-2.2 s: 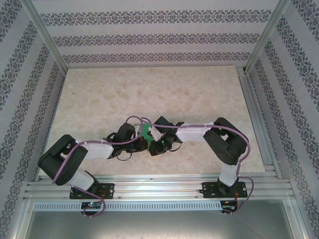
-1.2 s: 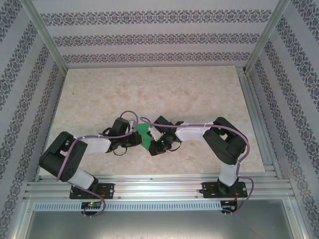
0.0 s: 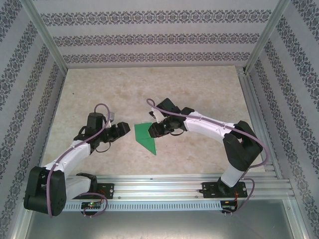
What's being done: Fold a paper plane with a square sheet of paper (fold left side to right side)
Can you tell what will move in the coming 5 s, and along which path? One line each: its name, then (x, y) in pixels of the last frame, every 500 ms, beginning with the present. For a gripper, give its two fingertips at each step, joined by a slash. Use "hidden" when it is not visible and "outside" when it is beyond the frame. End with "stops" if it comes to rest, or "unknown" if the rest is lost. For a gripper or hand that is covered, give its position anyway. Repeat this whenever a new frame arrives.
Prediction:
robot's left gripper: (123, 133)/(130, 128) (126, 142)/(133, 136) (132, 141)/(138, 136) (136, 140)/(139, 138) (139, 136)/(139, 136) (139, 135)/(140, 135) (139, 135)/(139, 135) (138, 135)/(140, 134) (132, 131)/(135, 129) (140, 138)/(140, 138) (140, 135)/(140, 135)
robot's right gripper: (150, 135)/(153, 134) (150, 141)/(153, 140) (151, 141)/(153, 141) (151, 141)/(153, 141) (151, 140)/(154, 139) (145, 145)/(151, 141) (145, 146)/(151, 143) (147, 145)/(149, 144) stops

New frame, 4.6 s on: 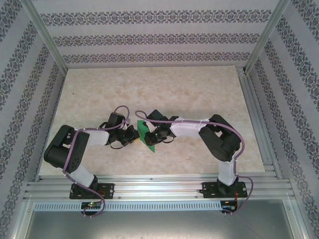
robot's right gripper: (147, 143)/(148, 143) (147, 143)/(148, 143) (146, 143)/(148, 143) (145, 138)/(149, 137) (146, 136)/(147, 136) (144, 136)/(144, 136) (148, 135)/(149, 135) (152, 134)/(152, 134) (153, 135)/(154, 135) stops

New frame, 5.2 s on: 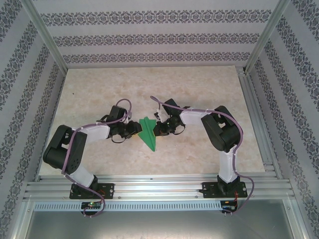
robot's left gripper: (138, 133)/(142, 131) (150, 129)/(150, 129) (153, 129)/(153, 129) (152, 130)/(152, 130) (152, 130)/(152, 130) (152, 130)/(152, 130) (152, 131)/(152, 130) (153, 133)/(153, 133) stops
robot's right gripper: (154, 136)/(155, 136) (154, 136)/(154, 136) (154, 136)/(155, 136) (153, 136)/(155, 136) (152, 134)/(154, 133) (149, 142)/(150, 142) (150, 146)/(151, 146) (150, 150)/(151, 149) (151, 153)/(153, 152) (153, 160)/(155, 159) (154, 155)/(156, 155)

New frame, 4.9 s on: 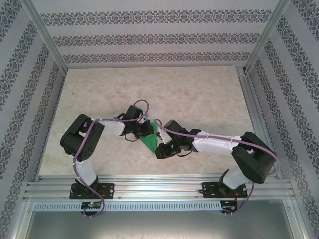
robot's left gripper: (153, 133)/(153, 133) (153, 133)/(153, 133) (142, 118)/(148, 116) (147, 136)/(148, 135) (153, 140)/(153, 140) (154, 140)/(154, 140) (152, 128)/(153, 128) (149, 124)/(150, 124) (148, 117)/(149, 117) (137, 104)/(139, 103) (142, 116)/(144, 115)
robot's right gripper: (156, 158)/(158, 157) (151, 153)/(154, 153) (152, 154)/(154, 154) (152, 154)/(154, 154) (152, 154)/(154, 154) (152, 154)/(154, 154) (151, 153)/(153, 153) (151, 154)/(153, 153) (150, 152)/(152, 151) (149, 153)/(152, 152) (153, 135)/(155, 135)

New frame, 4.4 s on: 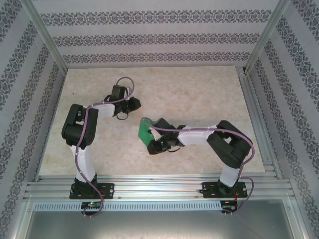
green paper sheet: (147, 134) (147, 134) (148, 134) (148, 134) (148, 134) (148, 134) (149, 135) (149, 135) (149, 133) (150, 129) (152, 120)
robot's left gripper: (138, 106)/(140, 105) (137, 109)/(139, 108) (150, 125)/(150, 125) (151, 125)/(151, 125) (151, 125)/(151, 125) (152, 126)/(152, 126) (151, 125)/(153, 125) (139, 105)/(148, 104) (124, 127)/(135, 124) (124, 124)/(136, 120) (141, 112)/(146, 110)
robot's right gripper: (149, 153)/(152, 152) (154, 138)/(157, 137) (148, 139)/(149, 139) (146, 136)/(148, 136) (149, 142)/(150, 142) (151, 149)/(152, 148) (156, 157)/(158, 156) (157, 135)/(164, 134) (149, 131)/(153, 132) (156, 117)/(156, 117) (158, 111)/(158, 111)

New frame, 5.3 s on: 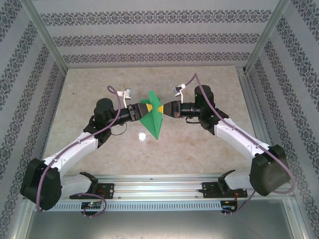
green paper sheet: (153, 114) (153, 112) (153, 108) (153, 105) (156, 107) (163, 115) (168, 122) (168, 130) stops
robot's left gripper: (149, 108)/(152, 107) (153, 108)/(154, 108) (154, 107)/(154, 107) (153, 101)/(153, 101) (153, 101)/(153, 101) (132, 99)/(139, 95) (105, 113)/(117, 105) (108, 121)/(119, 114) (145, 134)/(153, 130) (159, 126)/(165, 124) (166, 122)/(166, 122)
robot's right gripper: (158, 110)/(158, 110) (157, 111)/(157, 111) (170, 105)/(173, 106) (158, 122)/(162, 121) (154, 119)/(155, 118) (163, 118)/(163, 118) (178, 132)/(178, 132) (160, 148)/(169, 138) (178, 125)/(189, 126) (183, 126)/(192, 129) (181, 128)/(188, 131)

